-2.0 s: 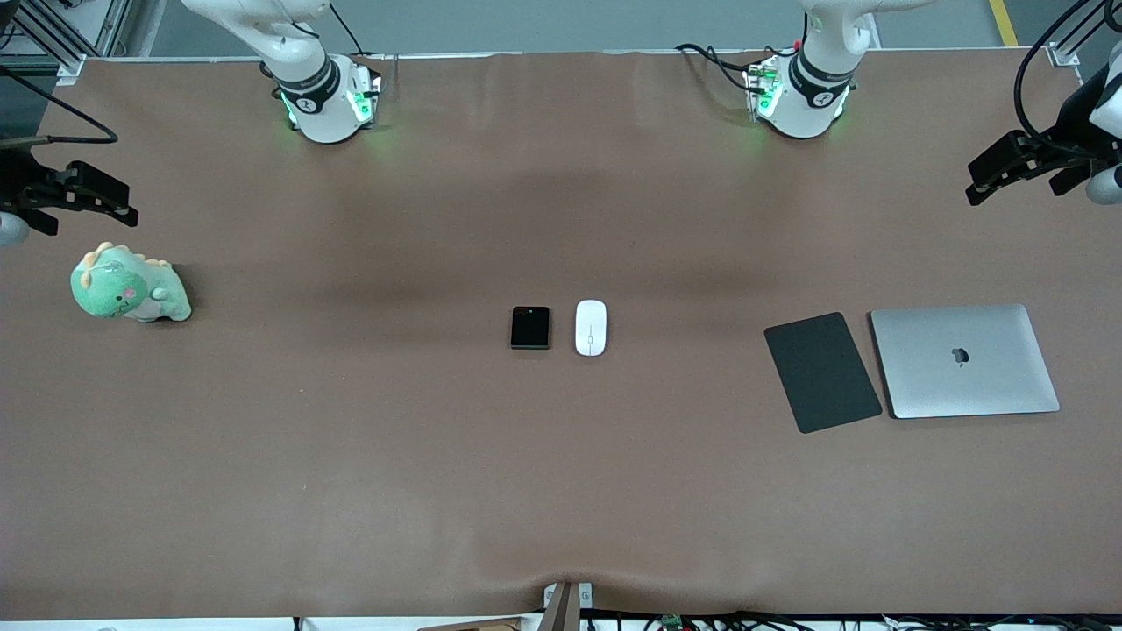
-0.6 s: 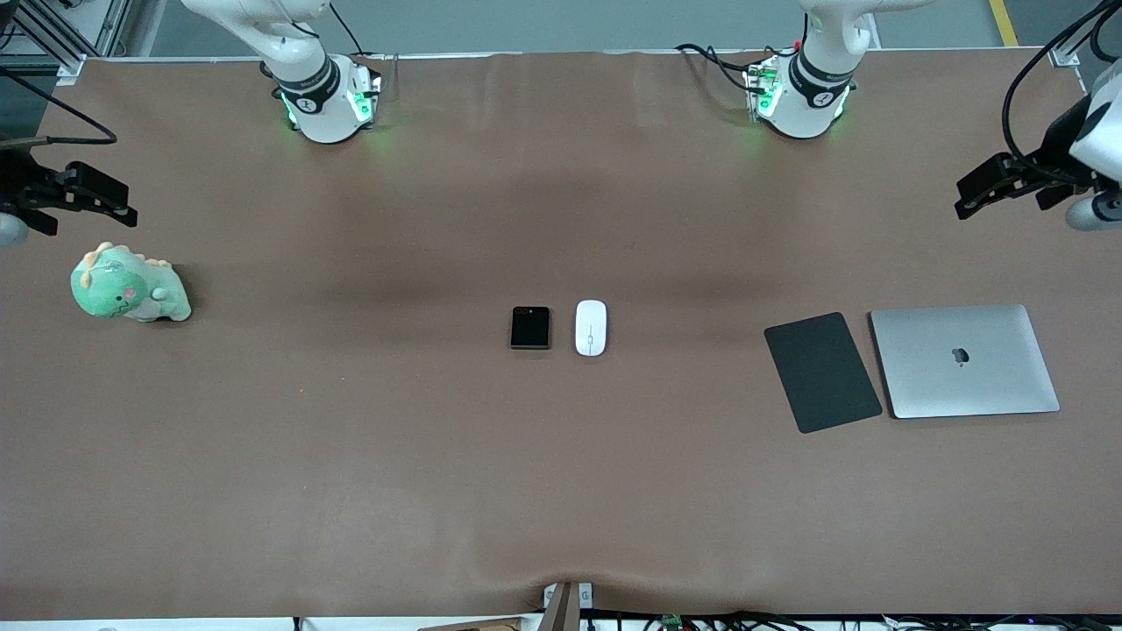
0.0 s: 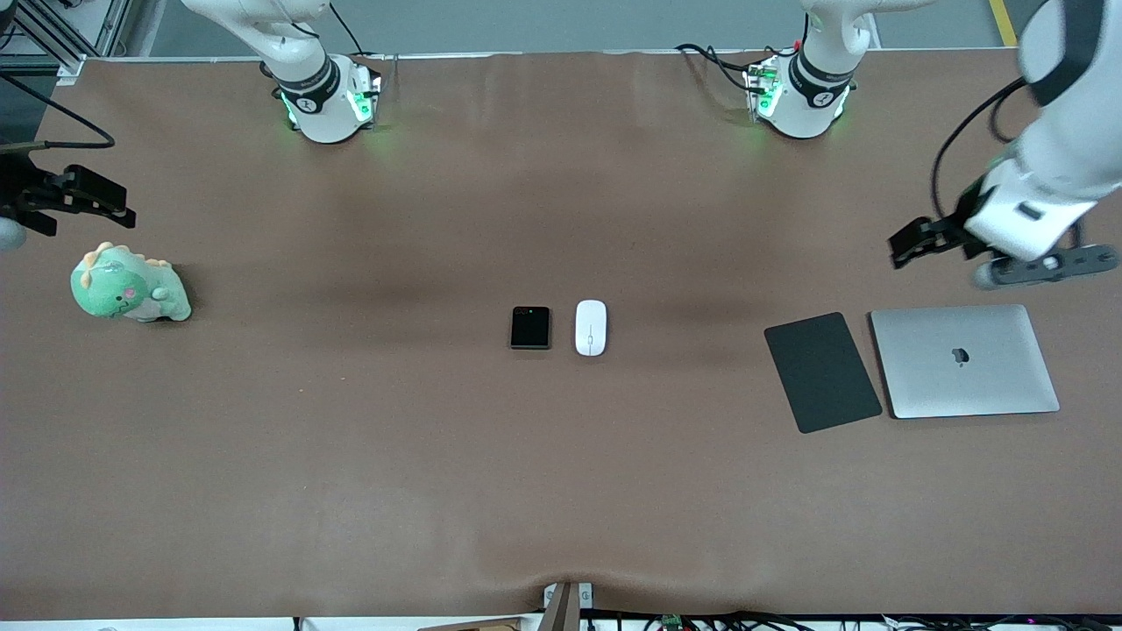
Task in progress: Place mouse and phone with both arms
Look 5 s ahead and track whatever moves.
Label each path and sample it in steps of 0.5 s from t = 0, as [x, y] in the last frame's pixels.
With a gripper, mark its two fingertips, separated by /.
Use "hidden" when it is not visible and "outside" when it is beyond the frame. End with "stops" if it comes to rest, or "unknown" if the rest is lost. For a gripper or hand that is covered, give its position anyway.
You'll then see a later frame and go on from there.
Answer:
white computer mouse: [591, 328] [591, 328] [591, 328] [591, 328] hidden hidden hidden hidden [810, 387] [823, 382] [823, 380]
robot's left gripper: [901, 262]/[967, 253] [775, 299]/[834, 296] [648, 303]/[699, 305] [584, 313]/[626, 314] [571, 322]/[609, 323] [574, 328]/[608, 330] [577, 333]/[605, 334] [630, 374]/[661, 370] [755, 404]/[788, 398] [823, 395]/[853, 384] [813, 390]/[843, 381]
robot's right gripper: [59, 229]/[132, 222] [79, 240]/[149, 233] [111, 258]/[176, 249] [135, 269]/[197, 259] [149, 279]/[211, 267] [212, 309]/[269, 294] [294, 320]/[346, 305] [381, 321]/[432, 312] [455, 322]/[502, 318] [488, 332]/[533, 329] [505, 333]/[550, 332]

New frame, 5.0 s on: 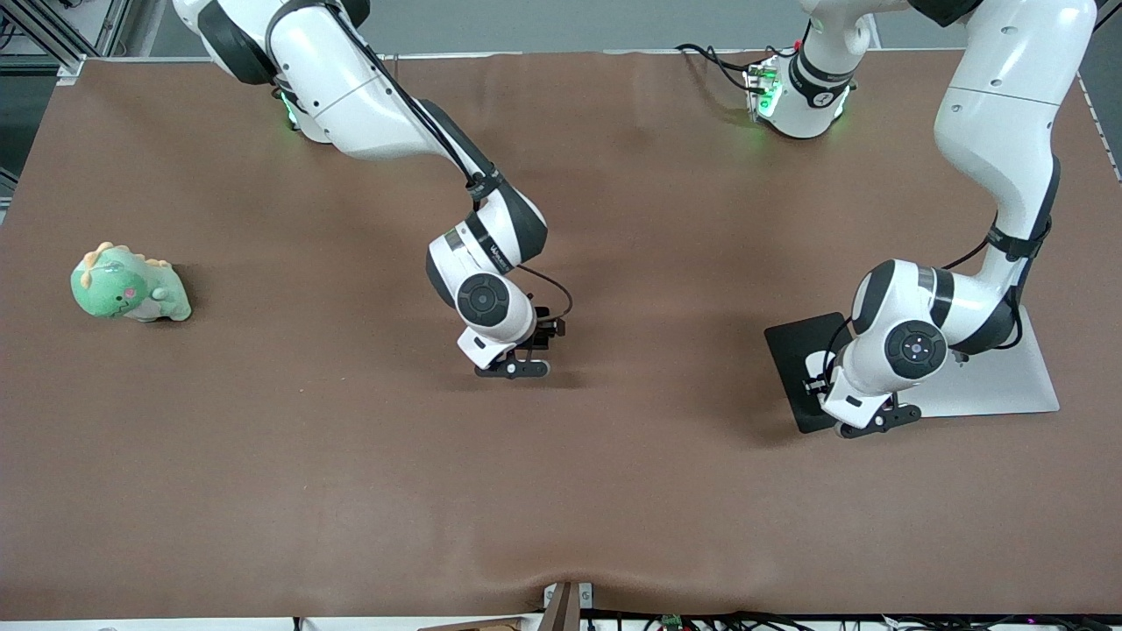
small black phone: [529, 328] [524, 327] [507, 323] [455, 329] [383, 314] [344, 314] [305, 314] [287, 313] stops
robot's left gripper: [813, 390]/[842, 381] [807, 390]/[841, 380] [811, 403]/[858, 390] [893, 412]/[952, 390] [936, 379]/[1001, 356] [1000, 292]/[1084, 277] [1014, 237]/[1096, 229] [992, 229]/[1073, 224] [981, 227]/[1062, 223] [965, 228]/[1044, 222] [959, 229]/[1037, 222]
robot's right gripper: [507, 332]/[551, 331] [513, 327]/[549, 327] [488, 320]/[525, 323] [434, 327]/[473, 331] [364, 312]/[404, 313] [320, 315]/[359, 313] [287, 315]/[325, 313] [254, 317]/[289, 315] [261, 313]/[295, 311] [258, 314]/[299, 310] [236, 340]/[279, 332]

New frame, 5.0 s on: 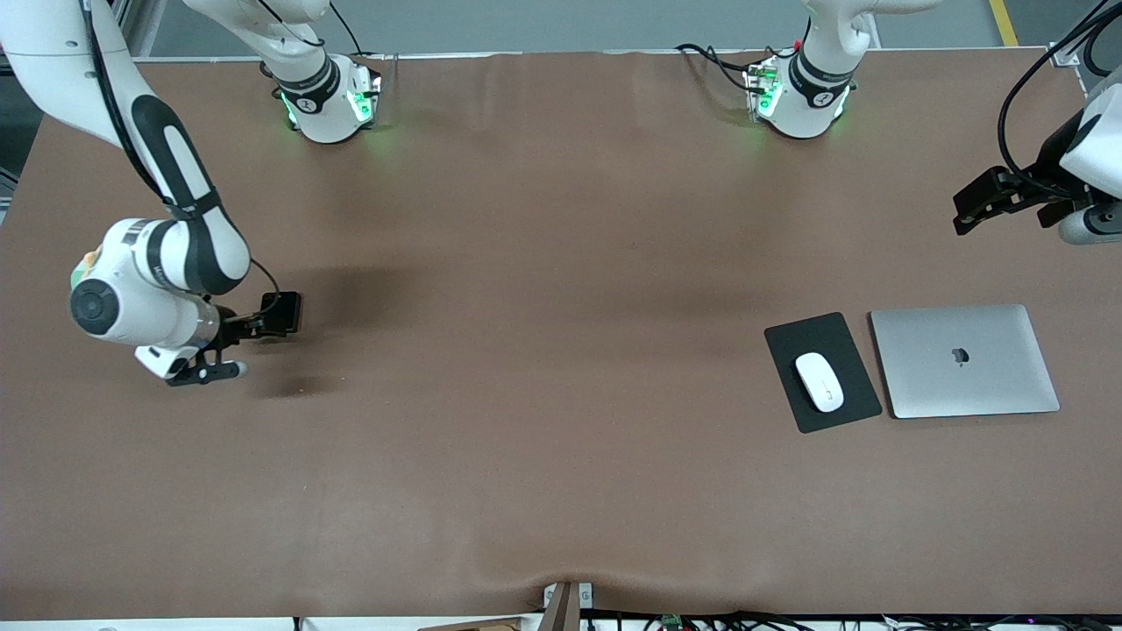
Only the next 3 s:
robot's right gripper: [238, 338]/[281, 331] [167, 381]/[219, 372] [104, 413]/[166, 403] [32, 367]/[105, 354] [17, 290]/[92, 270] [34, 242]/[107, 224] [68, 225]/[137, 206]

